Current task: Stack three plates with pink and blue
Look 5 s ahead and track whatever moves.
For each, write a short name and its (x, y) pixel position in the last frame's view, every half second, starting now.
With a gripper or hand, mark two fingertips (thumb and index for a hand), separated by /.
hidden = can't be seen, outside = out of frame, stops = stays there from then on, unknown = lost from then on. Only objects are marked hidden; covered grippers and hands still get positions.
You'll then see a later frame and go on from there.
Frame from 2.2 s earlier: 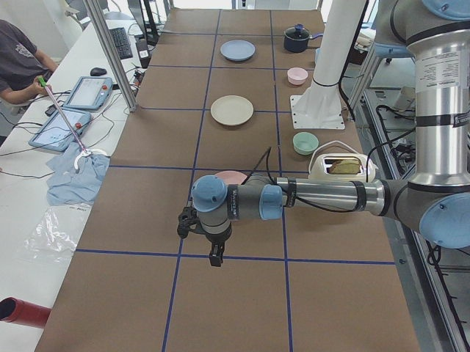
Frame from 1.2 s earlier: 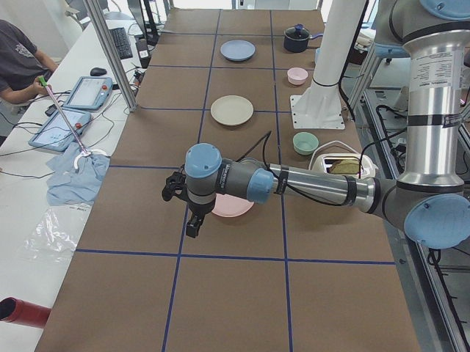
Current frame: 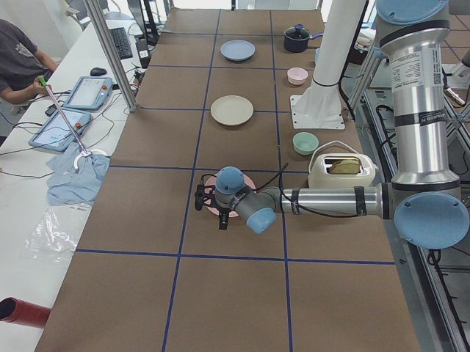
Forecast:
pink plate: (230, 194) (229, 194) (230, 193) (235, 191) (236, 174) (234, 153) (227, 137) (223, 128) (225, 119) (228, 109) (230, 108)
blue plate: (238, 50) (238, 50) (238, 50) (238, 50) (238, 50) (238, 50) (238, 50) (238, 50) (237, 46) (236, 43) (232, 42)
reacher tool with green handle: (67, 122) (67, 122) (66, 122) (64, 122) (60, 125) (55, 127) (50, 125) (47, 123) (50, 125) (53, 126) (54, 127)
hand on the left: (42, 78)/(50, 88) (42, 78)/(50, 88) (41, 79)/(50, 88) (39, 80)/(49, 88) (37, 82)/(50, 87) (34, 84)/(51, 86) (34, 84)/(49, 84) (34, 84)/(48, 82) (35, 81)/(49, 82) (36, 79)/(50, 82) (37, 78)/(50, 82)
robot's left gripper: (222, 224)/(224, 202) (229, 225)/(230, 205) (233, 222)/(233, 204) (234, 217)/(235, 211) (239, 203)/(240, 201) (233, 174)/(233, 173) (225, 155)/(225, 154) (224, 137)/(224, 136) (232, 119)/(231, 118) (233, 118)/(232, 117) (237, 119)/(235, 112)
robot's right gripper: (232, 9)/(232, 4) (230, 18)/(230, 13) (232, 29)/(233, 24) (234, 32)/(234, 27) (236, 36)/(235, 31) (238, 40)/(237, 34) (240, 43)/(239, 38) (240, 42)/(240, 41) (238, 36)/(238, 36) (235, 31)/(235, 31) (232, 29)/(232, 29)

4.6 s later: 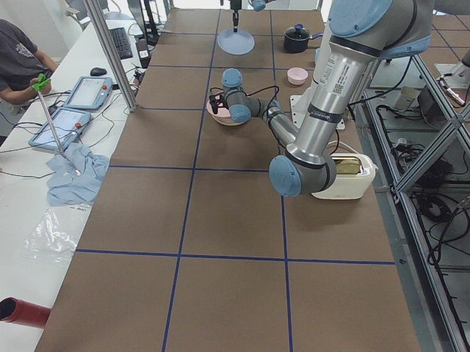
blue plate: (236, 42) (231, 42) (227, 53) (227, 75) (230, 92) (232, 103) (232, 107) stops
reacher tool with green handle: (54, 127) (54, 127) (51, 125) (55, 122) (66, 121) (59, 126) (55, 128) stops
robot's left gripper: (234, 118)/(233, 117) (235, 119)/(233, 110) (220, 126)/(217, 110) (204, 149)/(205, 132) (197, 170)/(201, 152) (197, 173)/(201, 155) (196, 175)/(201, 157) (183, 195)/(192, 177) (175, 230)/(190, 210) (180, 251)/(197, 230) (192, 262)/(205, 237)
robot's right gripper: (235, 30)/(235, 30) (231, 29)/(231, 29) (227, 42)/(227, 41) (229, 66)/(229, 66) (235, 83)/(235, 83) (233, 85)/(234, 83) (223, 67)/(225, 61) (224, 40)/(222, 32) (232, 17)/(228, 10) (236, 10)/(233, 4) (237, 5)/outside

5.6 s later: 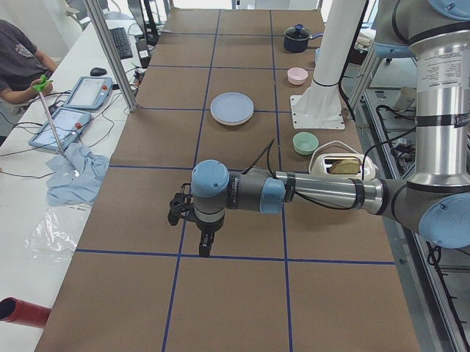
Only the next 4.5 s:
robot's left gripper: (206, 251)/(213, 225) (208, 254)/(214, 227) (209, 255)/(214, 229) (209, 256)/(215, 229) (209, 257)/(215, 230) (209, 257)/(214, 230) (209, 257)/(214, 230) (208, 256)/(214, 229) (209, 259)/(215, 232) (212, 264)/(217, 237)

